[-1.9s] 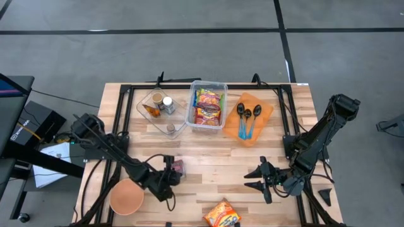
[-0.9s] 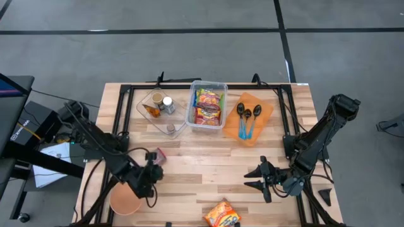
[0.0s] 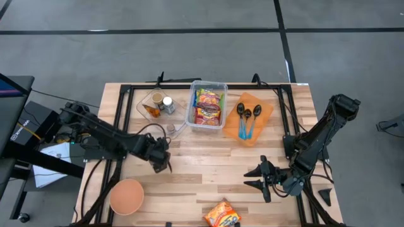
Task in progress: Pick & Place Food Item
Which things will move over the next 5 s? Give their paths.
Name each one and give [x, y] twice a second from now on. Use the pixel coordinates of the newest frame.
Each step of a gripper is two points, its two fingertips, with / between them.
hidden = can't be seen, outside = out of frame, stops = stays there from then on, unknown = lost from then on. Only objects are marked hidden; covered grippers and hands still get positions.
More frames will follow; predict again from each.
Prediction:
red-lidded spice container: hidden hidden hidden hidden [175, 155] [181, 167] [187, 181] [188, 187] [186, 190] [184, 193] [189, 191]
robot's left gripper: [155, 147]/[162, 160] [156, 150]/[160, 163] [153, 148]/[160, 162] [151, 151]/[158, 164] [160, 149]/[164, 159] [185, 168]/[181, 179] [193, 180]/[187, 190] [191, 191]/[183, 202] [191, 193]/[183, 204] [191, 193]/[182, 204] [195, 184]/[184, 198]
robot's right gripper: [244, 183]/[244, 176] [244, 183]/[244, 176] [244, 183]/[244, 176] [244, 183]/[244, 176] [244, 182]/[244, 176] [241, 182]/[240, 175] [211, 191]/[208, 176] [189, 197]/[186, 181] [187, 198]/[183, 182] [188, 200]/[183, 188] [192, 200]/[189, 189]

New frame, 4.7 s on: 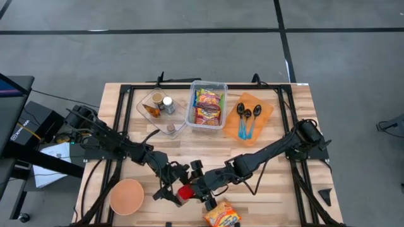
red-lidded spice container: [184, 194] [193, 188] [201, 183] [202, 178] [201, 174] [199, 170] [197, 168] [195, 167] [195, 166] [197, 161] [194, 158]
robot's left gripper: [193, 190]/[183, 203] [195, 180]/[185, 195] [198, 172]/[191, 189] [201, 163]/[197, 182] [200, 161]/[197, 178] [200, 159]/[197, 178] [197, 156]/[196, 174] [197, 158]/[197, 171] [197, 161]/[197, 169] [195, 157]/[196, 165] [194, 157]/[194, 165]
robot's right gripper: [189, 201]/[185, 189] [195, 199]/[192, 189] [204, 186]/[204, 175] [204, 178]/[205, 167] [203, 175]/[205, 165] [201, 174]/[203, 164] [199, 172]/[200, 162] [198, 172]/[199, 162] [197, 172]/[199, 161] [202, 167]/[204, 155] [201, 169]/[204, 156]

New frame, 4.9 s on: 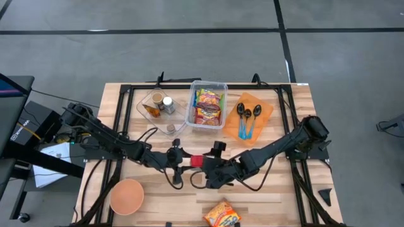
red-lidded spice container: [196, 161] [184, 145] [173, 129] [167, 117] [170, 115] [175, 113] [176, 113] [178, 116] stops
robot's left gripper: [195, 157]/[196, 165] [191, 151]/[193, 158] [167, 127]/[172, 132] [163, 116]/[168, 120] [166, 115]/[172, 118] [171, 112]/[177, 116] [172, 112]/[177, 116] [167, 110]/[178, 115] [171, 109]/[180, 115] [167, 111]/[170, 112] [163, 107]/[163, 107]
robot's right gripper: [201, 168]/[203, 156] [206, 173]/[209, 157] [222, 181]/[227, 165] stops

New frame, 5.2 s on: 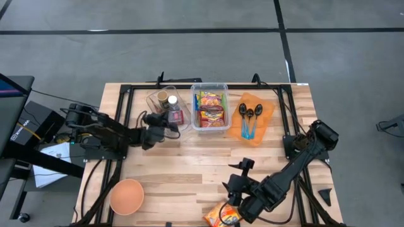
robot's left gripper: [168, 110]/[168, 110] [160, 108]/[160, 108] [158, 111]/[158, 111] [158, 112]/[158, 112] [171, 114]/[171, 114] [193, 115]/[193, 115] [199, 115]/[199, 115] [194, 114]/[194, 114] [196, 115]/[196, 115] [194, 164]/[194, 164] [181, 198]/[181, 198]
robot's right gripper: [222, 181]/[228, 164] [222, 180]/[228, 163] [222, 180]/[228, 163] [222, 180]/[228, 163] [222, 180]/[228, 163] [221, 178]/[228, 162] [222, 180]/[228, 163] [222, 180]/[228, 163] [223, 180]/[229, 163] [234, 186]/[239, 170] [234, 212]/[235, 193]

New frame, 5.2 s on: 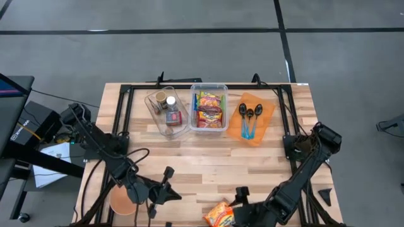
orange noodle packet: [222, 215] [222, 215] [222, 215] [222, 215] [222, 214] [218, 207] [210, 181] [207, 152] [205, 123] [205, 108] [208, 113]
robot's left gripper: [181, 198]/[181, 199] [182, 198]/[182, 198] [182, 197]/[182, 197] [182, 197]/[182, 197] [181, 197]/[181, 197] [181, 196]/[181, 196] [181, 168]/[181, 168] [175, 163]/[175, 163] stops
robot's right gripper: [232, 224]/[229, 206] outside/[222, 212] [221, 224]/[219, 208] [223, 222]/[222, 208] [223, 213]/[223, 211] [218, 208]/[218, 208] [214, 184]/[214, 183] [217, 143]/[217, 143] [211, 103]/[211, 103] [208, 106]/[208, 106] [212, 112]/[212, 112]

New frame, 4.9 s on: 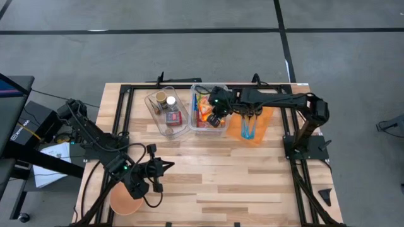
robot's left gripper: [174, 163]/[174, 163] [174, 163]/[174, 163] [174, 163]/[174, 163] [172, 162]/[172, 162] [168, 159]/[168, 159] [173, 149]/[173, 149] [164, 139]/[164, 139] [158, 137]/[158, 137] [159, 134]/[159, 134] [161, 136]/[161, 136] [162, 137]/[162, 137]
robot's right gripper: [213, 110]/[213, 110] [212, 113]/[212, 113] [211, 113]/[214, 109] [223, 117]/[225, 110] [229, 167]/[229, 159] [231, 168]/[231, 160] [232, 170]/[232, 162] [233, 169]/[234, 161] [232, 164]/[233, 157] [217, 163]/[217, 155] [238, 155]/[236, 148]

